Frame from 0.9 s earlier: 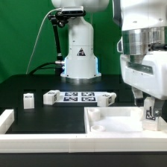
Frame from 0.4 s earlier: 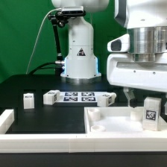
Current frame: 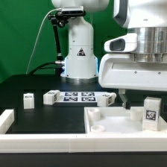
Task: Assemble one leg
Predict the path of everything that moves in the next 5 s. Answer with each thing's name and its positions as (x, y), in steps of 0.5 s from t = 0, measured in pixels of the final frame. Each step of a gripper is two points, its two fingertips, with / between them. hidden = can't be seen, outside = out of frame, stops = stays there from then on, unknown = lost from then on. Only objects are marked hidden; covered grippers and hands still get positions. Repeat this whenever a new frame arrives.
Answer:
white table leg with tags: (152, 114) (146, 113) (147, 113) (152, 114) (152, 114) (152, 115) (152, 115) (152, 115) (150, 114) (148, 114) (148, 114)
gripper: (130, 109)/(162, 112) (136, 110)/(155, 111) (141, 110)/(153, 112) (146, 110)/(152, 113) (151, 110)/(149, 113) (152, 109)/(150, 114) (145, 108)/(155, 115) (138, 108)/(165, 113) (133, 109)/(165, 111) (141, 110)/(155, 111) (142, 110)/(153, 112)

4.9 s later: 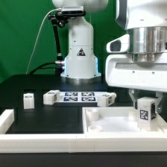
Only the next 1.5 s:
white table leg with tags: (147, 114) (150, 114) (146, 114) (142, 114)
white square tabletop: (122, 123) (124, 123) (119, 120) (116, 121)
gripper: (141, 110)/(153, 112) (147, 110)/(153, 112) (148, 110)/(146, 112) (145, 110)/(143, 112)

